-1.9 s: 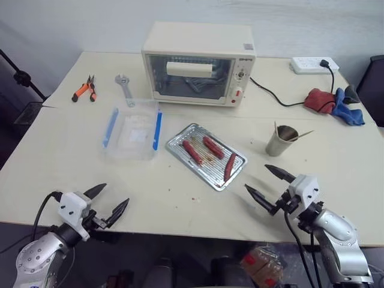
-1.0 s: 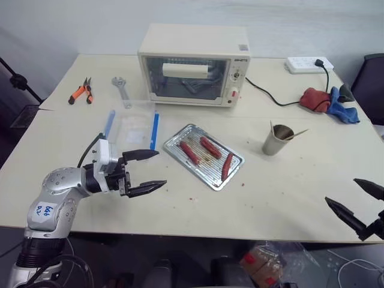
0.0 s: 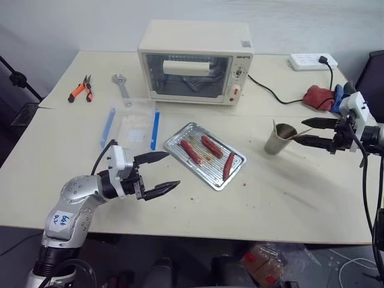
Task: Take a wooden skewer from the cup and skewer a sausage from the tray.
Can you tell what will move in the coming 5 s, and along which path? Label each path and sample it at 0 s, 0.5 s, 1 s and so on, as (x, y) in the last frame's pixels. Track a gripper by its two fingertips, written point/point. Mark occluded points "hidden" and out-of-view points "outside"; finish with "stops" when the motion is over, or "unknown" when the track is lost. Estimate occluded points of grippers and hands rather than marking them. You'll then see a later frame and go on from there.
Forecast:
wooden skewer: (292, 138) (310, 120) (328, 103) (245, 143) (217, 153) (215, 157) (175, 166) (135, 175) (128, 173) (130, 172) (131, 170)
left gripper: (170, 154)/(181, 181) (169, 154)/(180, 182) (168, 155)/(179, 182) (187, 146)/(200, 177) (206, 140)/(218, 173) (214, 154)/(217, 160) (175, 163)/(178, 168) (136, 173)/(139, 176) (129, 170)/(131, 173) (131, 169)/(134, 172) (133, 167)/(136, 170)
right gripper: (301, 122)/(292, 138) (317, 108)/(312, 118) (333, 95)/(332, 98) (254, 133)/(254, 136) (227, 145)/(227, 148) (224, 148)/(224, 152) (248, 165)/(244, 176) (273, 181)/(264, 200) (249, 158)/(234, 177) (235, 154)/(222, 167) (231, 154)/(221, 163)

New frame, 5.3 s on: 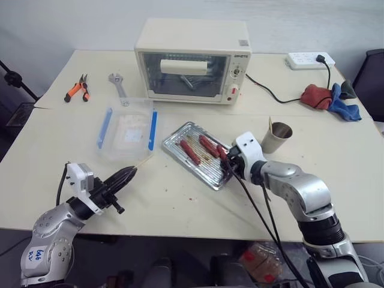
wooden skewer: (132, 169) (133, 169) (134, 169) (136, 169) (143, 173) (171, 186) (172, 187) (172, 187) (172, 188) (170, 190) (169, 191)
red sausage: (225, 157) (224, 157) (223, 156) (223, 155) (225, 159) (224, 180) (223, 181) (223, 182) (223, 183) (223, 187) (224, 189)
left gripper: (134, 166)/(137, 169) (135, 166)/(138, 169) (137, 166)/(139, 169) (138, 166)/(140, 169) (145, 170)/(147, 173) (174, 183)/(175, 188) (175, 184)/(175, 189) (175, 184)/(175, 190) (176, 185)/(176, 190) (174, 187)/(174, 192) (172, 188)/(173, 193)
right gripper: (229, 154)/(221, 161) (225, 151)/(217, 159) (222, 149)/(215, 157) (220, 147)/(214, 154) (219, 152)/(215, 158) (211, 179)/(211, 185) (210, 179)/(210, 186) (210, 180)/(210, 187) (210, 181)/(210, 188) (210, 184)/(210, 192) (211, 187)/(211, 194)

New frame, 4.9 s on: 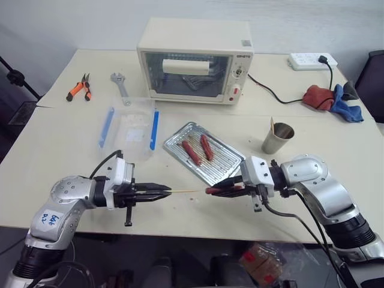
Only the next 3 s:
wooden skewer: (168, 191) (173, 190) (178, 189) (188, 183) (185, 180) (141, 155) (123, 128)
red sausage: (224, 189) (223, 189) (222, 188) (221, 183) (213, 179) (168, 144) (138, 111)
left gripper: (172, 188)/(172, 193) (176, 188)/(176, 193) (182, 186)/(182, 191) (189, 181)/(189, 185) (185, 177)/(186, 182) (142, 152)/(143, 156) (117, 113)/(126, 114)
right gripper: (211, 187)/(211, 194) (210, 187)/(210, 194) (209, 186)/(209, 193) (208, 181)/(208, 188) (213, 177)/(213, 190) (239, 160)/(235, 196) (244, 144)/(231, 177)

